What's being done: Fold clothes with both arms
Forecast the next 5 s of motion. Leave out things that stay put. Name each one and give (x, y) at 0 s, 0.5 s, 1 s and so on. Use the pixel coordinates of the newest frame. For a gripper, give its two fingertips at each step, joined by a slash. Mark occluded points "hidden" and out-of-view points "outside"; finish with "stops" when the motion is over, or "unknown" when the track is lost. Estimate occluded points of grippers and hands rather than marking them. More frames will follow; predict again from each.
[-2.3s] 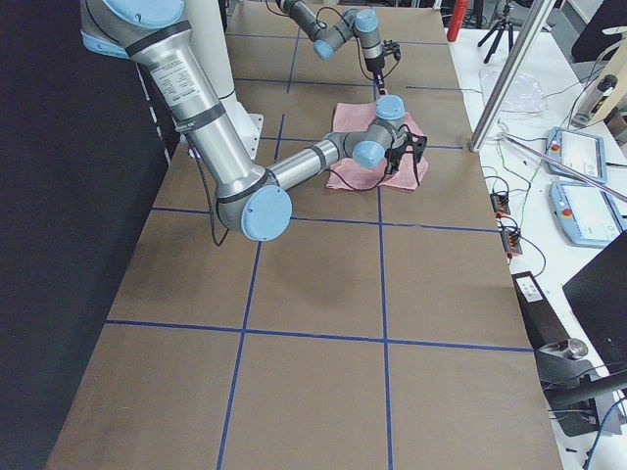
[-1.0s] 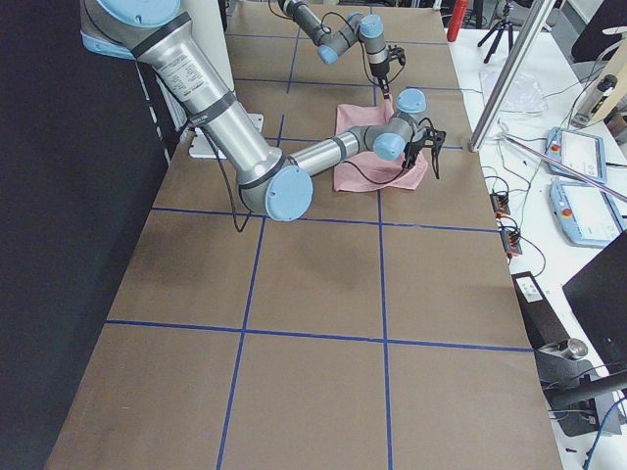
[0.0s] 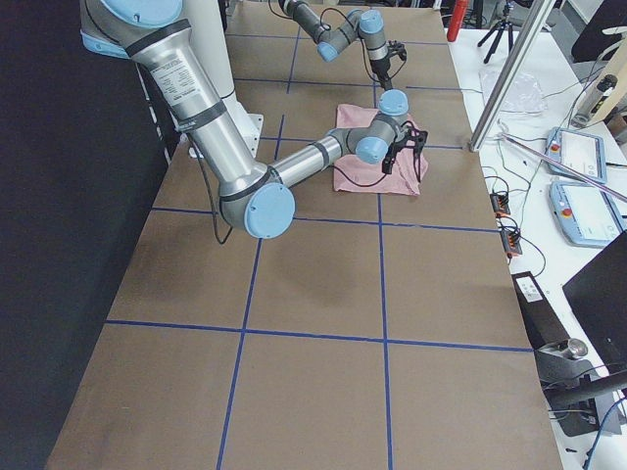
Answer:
pink shirt: (379, 151) (379, 151) (379, 151) (379, 151) (365, 156) (345, 164) (327, 169) (311, 172) stops
robot's left gripper: (384, 89)/(389, 100) (383, 89)/(389, 99) (382, 89)/(388, 100) (381, 90)/(388, 100) (381, 90)/(387, 100) (381, 89)/(387, 99) (373, 89)/(379, 99) (354, 99)/(360, 109) (324, 114)/(331, 125) (316, 117)/(323, 129) (316, 120)/(321, 128)
robot's right gripper: (385, 157)/(376, 178) (350, 177)/(343, 196) (343, 181)/(336, 197) (341, 183)/(338, 191) (334, 184)/(334, 185) (284, 186)/(284, 186) (238, 177)/(237, 178) (257, 149)/(250, 163) (295, 128)/(285, 150) (304, 127)/(293, 149) (304, 126)/(294, 149)

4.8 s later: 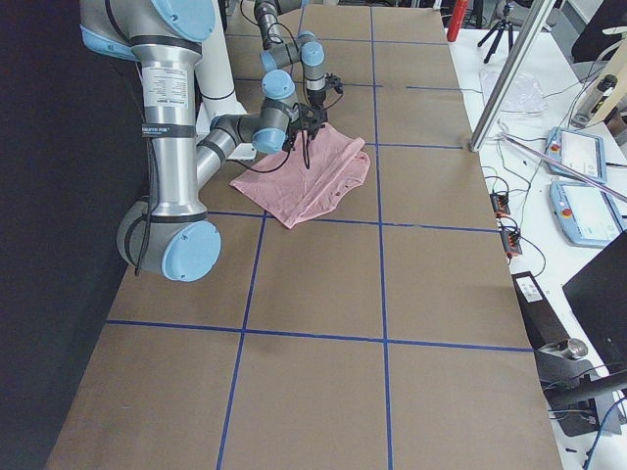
pink shirt: (306, 173) (311, 169) (316, 164) (321, 160) (340, 151) (353, 145) (356, 144) stops
robot's left gripper: (316, 118)/(322, 129) (318, 124)/(319, 125) (323, 118)/(323, 118) (346, 112)/(346, 112) (379, 107)/(380, 108) (404, 111)/(405, 111) (409, 108)/(411, 110) (389, 92)/(396, 100) (345, 93)/(353, 100) (300, 109)/(310, 118) (292, 113)/(301, 121)
robot's right gripper: (304, 127)/(294, 149) (304, 126)/(294, 148) (305, 127)/(294, 149) (306, 131)/(296, 153) (307, 131)/(296, 153) (309, 133)/(298, 155) (311, 133)/(300, 155) (315, 136)/(305, 158) (315, 141)/(304, 162) stops

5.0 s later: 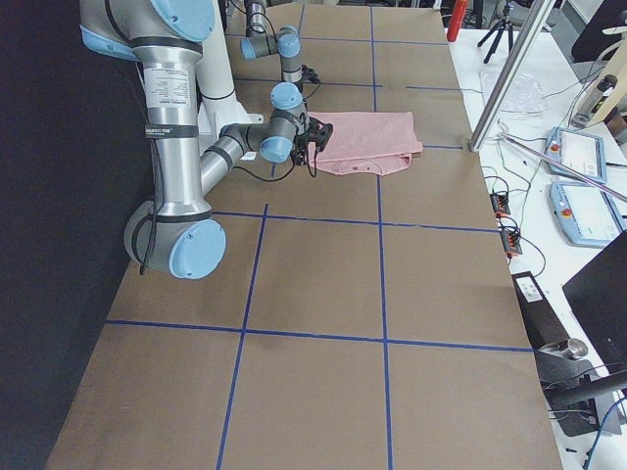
robot's right gripper: (316, 142)/(305, 164) (316, 142)/(305, 163) (312, 145)/(301, 166) (306, 144)/(295, 160) (308, 146)/(297, 161) (313, 148)/(302, 163) (316, 153)/(305, 167) (314, 156)/(307, 166) (312, 160)/(309, 164) (311, 158)/(310, 159) (309, 148)/(309, 148)

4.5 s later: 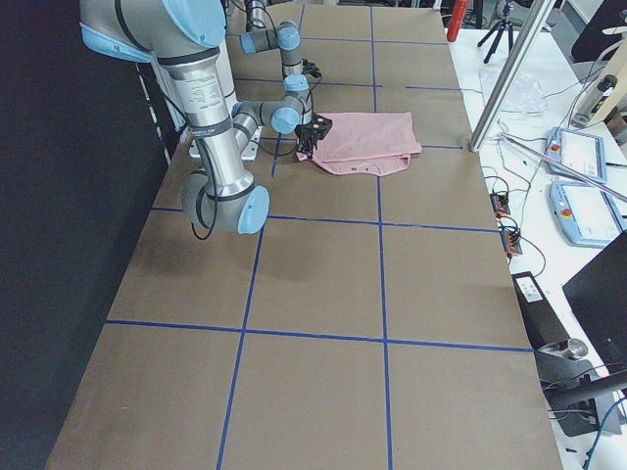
pink shirt: (358, 142) (351, 141) (344, 139) (340, 139) (344, 141) (348, 142) (355, 143) (362, 144) stops
robot's left gripper: (299, 115)/(300, 115) (297, 110)/(297, 110) (284, 96)/(284, 96) (282, 92)/(282, 92) (305, 91)/(305, 91) (320, 94)/(320, 94) (364, 97)/(364, 97) (394, 90)/(399, 93) (399, 76)/(407, 83) (408, 31)/(411, 39) outside/(397, 3)
robot's right gripper: (311, 158)/(310, 159) (309, 148)/(309, 148) (290, 138)/(290, 138) (287, 133)/(286, 134) (307, 136)/(307, 137) (329, 139)/(328, 140) (377, 143)/(376, 144) (414, 147)/(406, 159) (432, 145)/(423, 164) (448, 184)/(449, 205) (421, 250)/(429, 280)

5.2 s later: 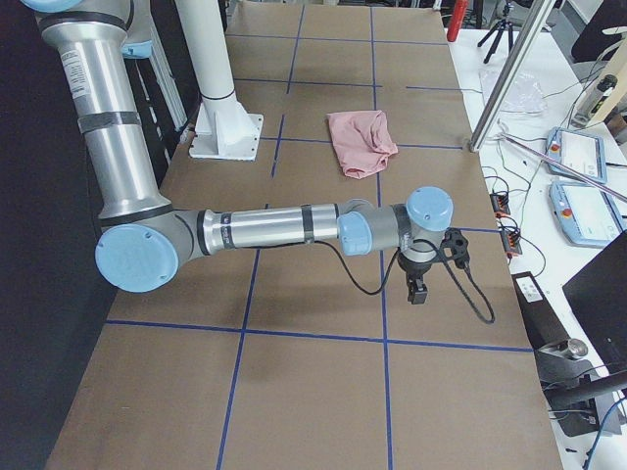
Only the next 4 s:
robot's right gripper: (405, 265)/(413, 297) (361, 285)/(366, 319) (353, 288)/(356, 322) (352, 287)/(352, 322) stops

